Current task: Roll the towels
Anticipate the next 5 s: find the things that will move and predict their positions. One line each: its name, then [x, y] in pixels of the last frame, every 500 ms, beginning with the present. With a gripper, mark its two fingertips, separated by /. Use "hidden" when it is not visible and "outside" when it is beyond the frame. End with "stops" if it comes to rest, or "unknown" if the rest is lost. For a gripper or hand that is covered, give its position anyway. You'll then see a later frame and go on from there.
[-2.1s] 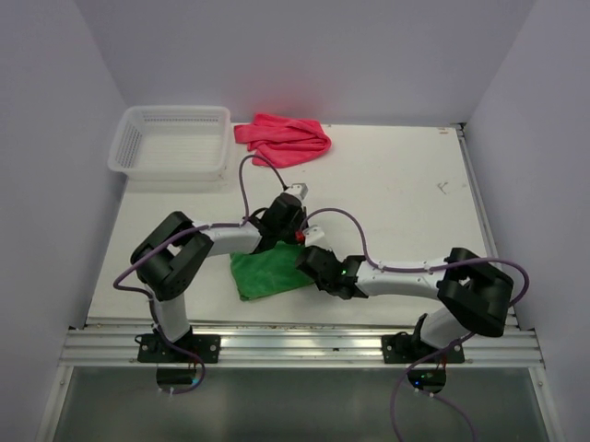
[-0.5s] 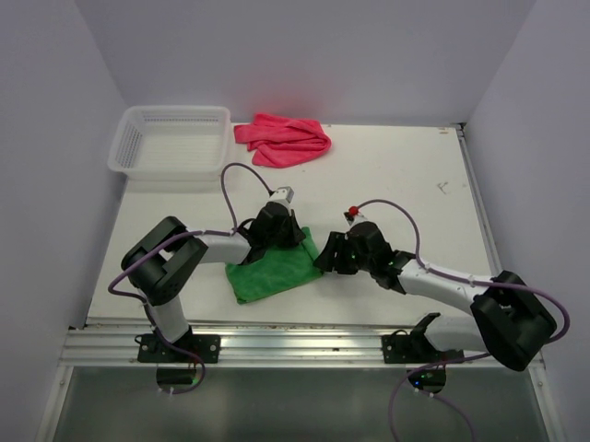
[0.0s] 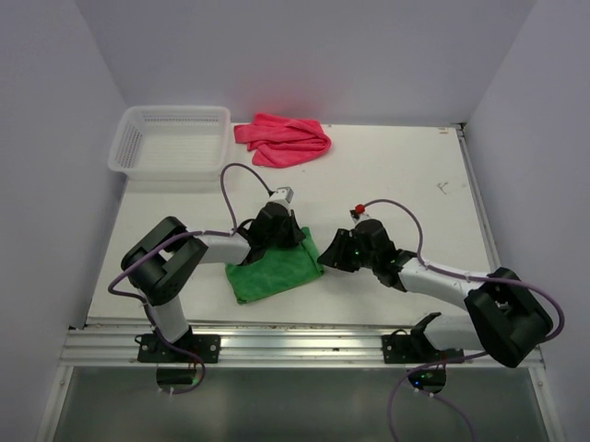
green towel: [274, 265] [274, 265] [272, 268] [271, 273] [271, 280] [268, 282] stops
robot's left gripper: [303, 235]/[303, 235] [303, 235]/[303, 235] [302, 237]/[303, 237] [299, 238]/[301, 238] [295, 231]/[298, 230] [293, 226]/[296, 226] [290, 231]/[293, 231] [289, 237]/[291, 237] [295, 247]/[297, 247] [299, 255]/[300, 255] [299, 255]/[300, 255]
robot's right gripper: [318, 260]/[326, 261] [314, 267]/[320, 268] [316, 271]/[317, 270] [320, 272]/[321, 272] [320, 280]/[321, 280] [315, 281]/[316, 281] stops

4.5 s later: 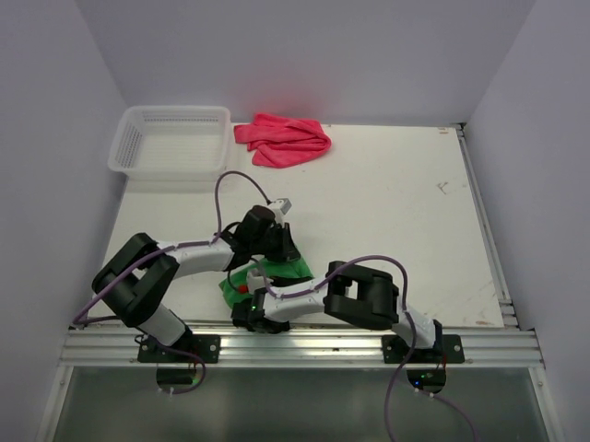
robot's left gripper: [298, 255]/[300, 255] [299, 255]/[300, 255] [300, 256]/[300, 256] [300, 256]/[300, 256] [298, 257]/[298, 257] [298, 257]/[298, 257] [297, 257]/[297, 257] [293, 242]/[294, 242] [291, 239]/[292, 239] [290, 240]/[291, 240] [285, 256]/[286, 256]
robot's right gripper: [309, 280]/[309, 279] [311, 281]/[313, 277] [309, 291]/[317, 282] [303, 298]/[317, 286] [306, 266]/[320, 262] [304, 274]/[314, 272] [306, 276]/[306, 276] [307, 280]/[307, 280] [306, 281]/[307, 281] [301, 283]/[301, 283] [299, 284]/[299, 284]

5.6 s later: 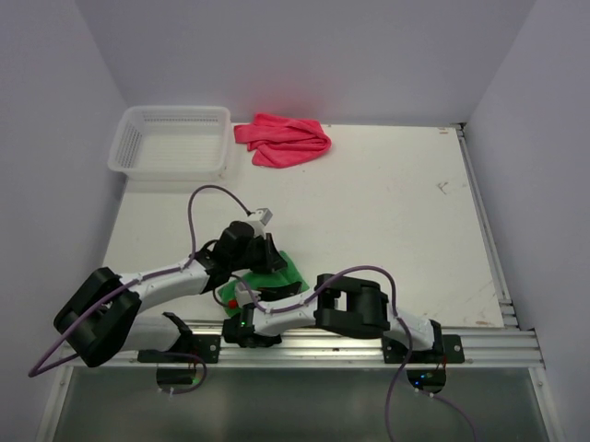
robot's left gripper: [287, 263]/[287, 263] [289, 268]/[289, 268] [292, 268]/[292, 268] [290, 268]/[290, 268] [290, 268]/[290, 268] [289, 268]/[289, 268] [287, 268]/[287, 268] [283, 254]/[285, 255] [279, 236]/[281, 236] [276, 238]/[277, 238] [273, 256]/[274, 256]
robot's right gripper: [298, 284]/[298, 284] [299, 284]/[299, 284] [308, 292]/[314, 283] [300, 302]/[313, 289] [297, 276]/[313, 268] [302, 278]/[313, 275] [299, 285]/[302, 283] [304, 284]/[307, 283] [306, 282]/[309, 280] [289, 288]/[291, 285] [285, 291]/[286, 288]

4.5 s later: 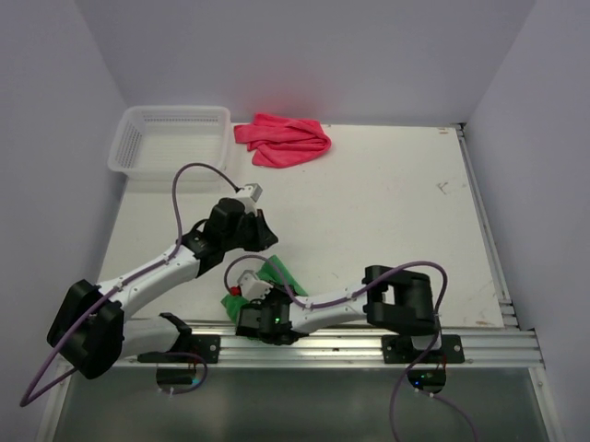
robot's left gripper: [275, 238]/[277, 239] [273, 257]/[274, 257] [273, 265]/[274, 265] [274, 269]/[274, 269] [280, 267]/[280, 267] [280, 266]/[280, 266] [280, 267]/[280, 267] [279, 267]/[279, 267] stops
robot's right gripper: [287, 289]/[289, 286] [285, 291]/[286, 288] [285, 291]/[286, 288] [286, 290]/[287, 288] [293, 299]/[299, 290] [288, 307]/[297, 296] [293, 274]/[300, 269] [290, 286]/[300, 280] [290, 285]/[301, 279] [288, 285]/[302, 276] [290, 287]/[298, 282]

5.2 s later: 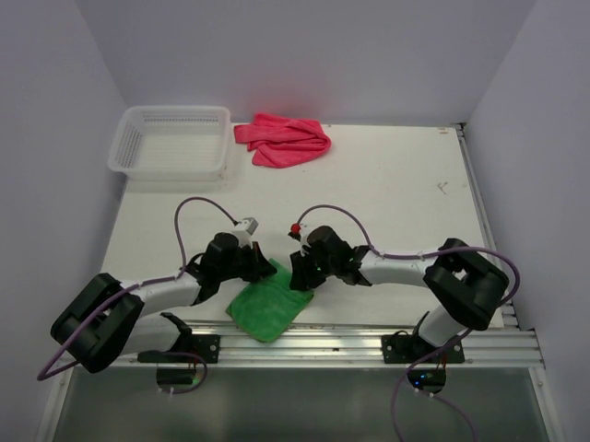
green towel: [269, 302] [271, 300] [278, 288] [282, 279] stops
robot's left gripper: [275, 269]/[275, 269] [273, 263]/[273, 263] [267, 254]/[267, 254] [253, 258]/[253, 258] [250, 236]/[250, 236] [271, 237]/[271, 237] [282, 248]/[282, 248] stops
robot's right gripper: [292, 287]/[297, 283] [294, 284]/[299, 280] [309, 265]/[314, 262] [301, 268]/[304, 264] [298, 272]/[300, 268] [297, 272]/[299, 268] [297, 272]/[299, 268] [298, 271]/[300, 267] [301, 279]/[312, 268] [297, 287]/[315, 273] [303, 258]/[319, 253]

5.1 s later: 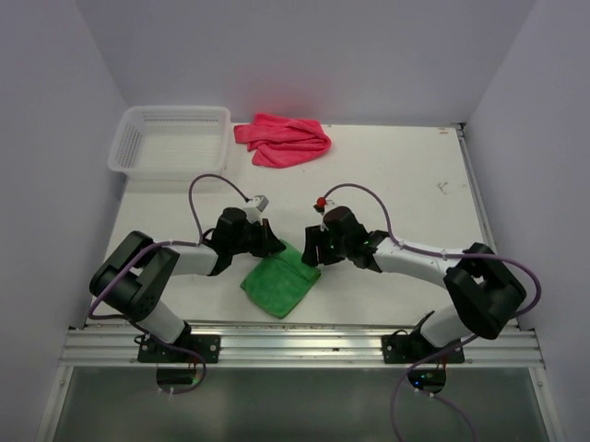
robot's left gripper: [285, 247]/[285, 247] [285, 247]/[285, 247] [284, 246]/[284, 246] [282, 237]/[282, 237] [281, 239]/[281, 239] [281, 243]/[281, 243] [289, 256]/[289, 256] [292, 255]/[292, 255] [291, 255]/[291, 255] [288, 257]/[288, 257] [286, 259]/[286, 259]
robot's right gripper: [302, 260]/[317, 257] [299, 267]/[303, 266] [302, 271]/[305, 269] [309, 266]/[312, 263] [302, 274]/[304, 271] [298, 278]/[299, 275] [298, 279]/[300, 276] [299, 283]/[305, 276] [294, 282]/[307, 272] [302, 271]/[318, 265] [296, 277]/[306, 273]

